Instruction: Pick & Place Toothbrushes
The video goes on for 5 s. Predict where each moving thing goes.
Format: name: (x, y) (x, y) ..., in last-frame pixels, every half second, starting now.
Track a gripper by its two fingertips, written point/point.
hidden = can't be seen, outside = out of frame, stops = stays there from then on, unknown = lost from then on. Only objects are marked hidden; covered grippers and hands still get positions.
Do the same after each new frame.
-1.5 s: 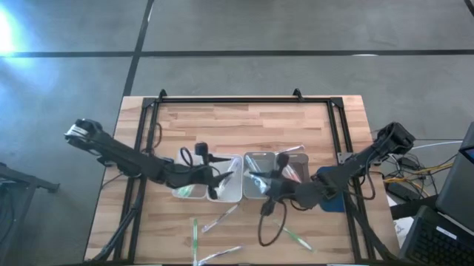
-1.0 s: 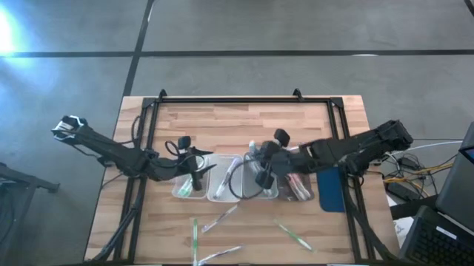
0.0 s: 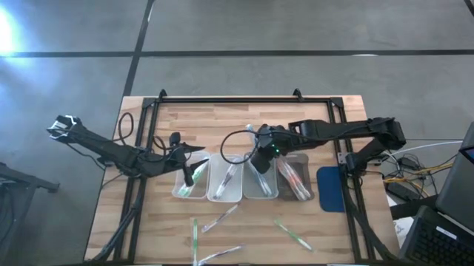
blue wrapped toothbrush: (257, 146) (257, 148) (256, 151) (256, 155) (257, 161) (257, 166) (258, 174) (259, 177) stops
robot's right gripper: (256, 153)/(257, 152) (254, 159)/(255, 158) (254, 159)/(255, 158) (256, 166)/(257, 165) (262, 172)/(263, 171) (260, 176)/(261, 176) (264, 181)/(265, 180) (264, 188)/(265, 187) (266, 186)/(267, 185) (266, 187)/(267, 187) (263, 188)/(266, 185)

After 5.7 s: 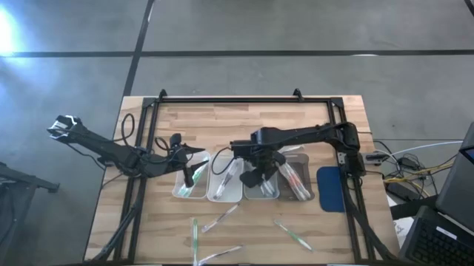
robot's left gripper: (205, 149)/(208, 160) (205, 150)/(208, 161) (205, 150)/(208, 161) (206, 153)/(209, 163) (211, 177)/(211, 188) (220, 212)/(217, 224) (225, 227)/(221, 239) (222, 236)/(220, 247) (224, 250)/(223, 262) (227, 247)/(227, 259) (223, 247)/(224, 258)
robot's right gripper: (259, 187)/(266, 182) (258, 172)/(263, 168) (259, 159)/(261, 155) (264, 164)/(264, 163) (273, 175)/(273, 175) (274, 176)/(274, 175) (276, 173)/(277, 173) stops

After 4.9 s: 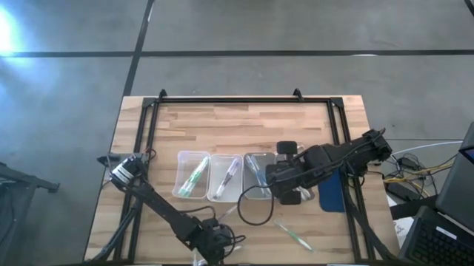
purple wrapped toothbrush: (220, 255) (219, 254) (219, 253) (220, 247) (224, 232) (231, 208) (241, 194) (251, 189) (252, 185) stops
robot's left gripper: (223, 246)/(225, 257) (222, 250)/(223, 258) (223, 251)/(224, 252) (227, 247)/(227, 247) (227, 236)/(226, 236) (234, 204)/(233, 204) (248, 194)/(248, 194) (254, 192)/(254, 191) (256, 189)/(255, 188) (259, 185)/(258, 185) (259, 185)/(258, 184)
robot's right gripper: (277, 173)/(277, 173) (277, 173)/(277, 172) (278, 172)/(278, 172) (279, 171)/(279, 171) (293, 170)/(293, 170) (286, 191)/(286, 191) (280, 202)/(280, 202) (274, 196)/(273, 191) (271, 200)/(270, 189) (264, 202)/(264, 190) (260, 198)/(260, 191)

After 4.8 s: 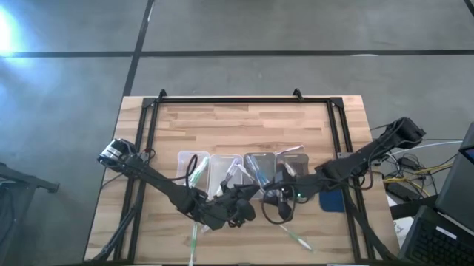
purple wrapped toothbrush: (253, 181) (255, 182) (264, 176) (267, 172) (258, 186) (253, 193) (253, 194) (253, 196) (252, 198) stops
robot's left gripper: (259, 185)/(258, 185) (260, 188)/(258, 187) (259, 188)/(255, 188) (225, 180)/(226, 188) (215, 178)/(218, 186) (205, 184)/(204, 194) (224, 199)/(223, 208) (238, 194)/(239, 204) (240, 195)/(240, 205) (245, 197)/(244, 207) (249, 196)/(248, 206)
robot's right gripper: (259, 200)/(259, 191) (260, 195)/(260, 193) (265, 190)/(265, 189) (275, 178)/(275, 177) (253, 185)/(253, 184) (243, 191)/(243, 190) (242, 194)/(242, 193) (243, 202)/(242, 200) stops

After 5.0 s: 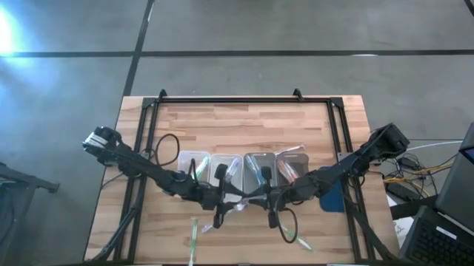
purple wrapped toothbrush: (252, 200) (252, 201) (251, 197) (244, 175) (238, 154) (234, 153) (232, 165) (230, 173) (228, 177) stops
robot's left gripper: (249, 196)/(248, 206) (249, 201)/(248, 202) (249, 200)/(249, 201) (243, 175)/(244, 176) (233, 151)/(234, 153) (233, 152)/(234, 153) (232, 166)/(233, 166) (228, 174)/(229, 175) (224, 181)/(225, 182) stops
robot's right gripper: (242, 198)/(241, 197) (242, 198)/(241, 196) (244, 201)/(243, 192) (265, 192)/(263, 180) (289, 155)/(291, 146) (304, 133)/(307, 126) (306, 136)/(308, 130) (307, 135)/(308, 132) (306, 136)/(307, 134) stops

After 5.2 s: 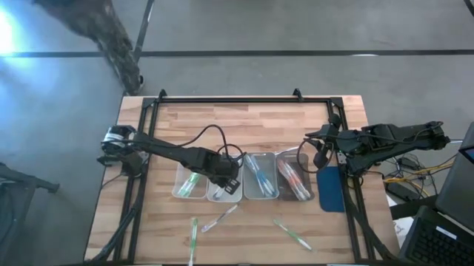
robot's left gripper: (225, 180)/(227, 181) (224, 180)/(229, 184) (218, 178)/(225, 183) (211, 194)/(217, 200) (203, 218)/(203, 228) (209, 225)/(202, 234) (199, 239)/(195, 245) (209, 223)/(211, 227) (197, 231)/(204, 236) (193, 242)/(202, 245) (193, 250)/(203, 253)

